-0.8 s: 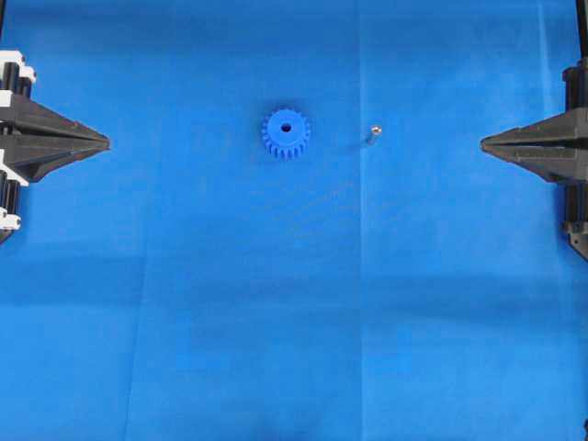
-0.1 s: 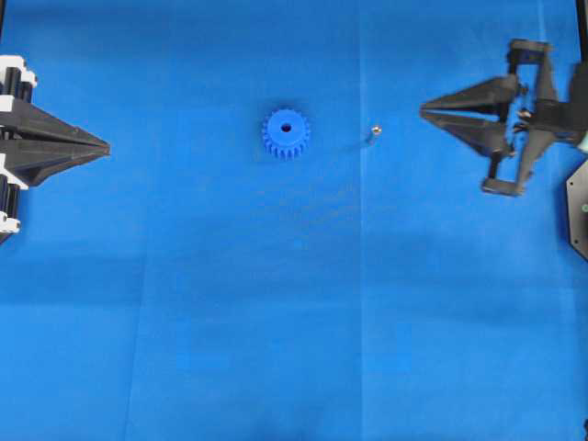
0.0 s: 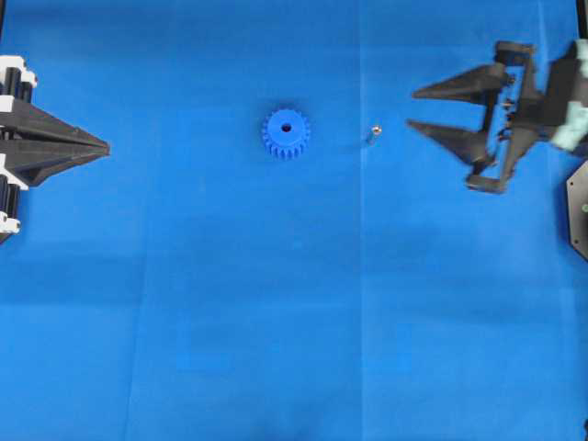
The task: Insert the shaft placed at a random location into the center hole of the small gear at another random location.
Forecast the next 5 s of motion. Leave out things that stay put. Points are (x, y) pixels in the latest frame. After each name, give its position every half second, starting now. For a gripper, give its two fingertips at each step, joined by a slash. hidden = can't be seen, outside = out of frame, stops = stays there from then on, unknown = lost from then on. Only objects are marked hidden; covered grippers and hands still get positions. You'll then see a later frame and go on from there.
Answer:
small metal shaft: (374, 134) (374, 134) (374, 134) (375, 130) (372, 124) (351, 117) (325, 111) (284, 113) (284, 120) (286, 126) (286, 127)
robot's right gripper: (404, 128)/(412, 96) (370, 143)/(387, 102) (359, 147)/(375, 111) (365, 133)/(367, 128) (367, 125)/(369, 121) (368, 120)/(370, 115) (311, 114)/(313, 109) (271, 114)/(272, 109) (272, 123)/(274, 118) (273, 129)/(275, 124) (274, 130)/(275, 125)

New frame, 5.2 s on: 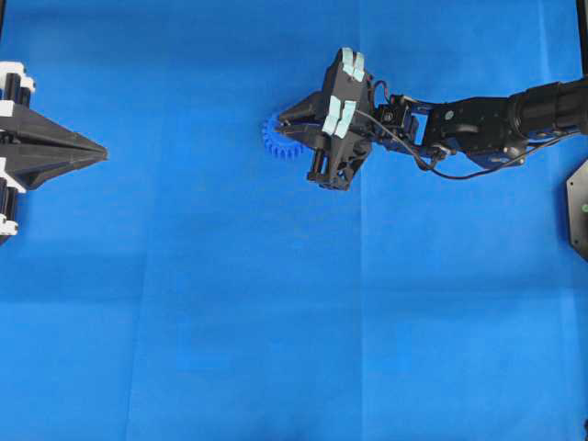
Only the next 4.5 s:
robot's right gripper: (273, 131)/(275, 125) (265, 147)/(279, 106) (264, 128)/(278, 84) (295, 136)/(309, 92) (387, 147)/(399, 101) (411, 151)/(421, 105) stops

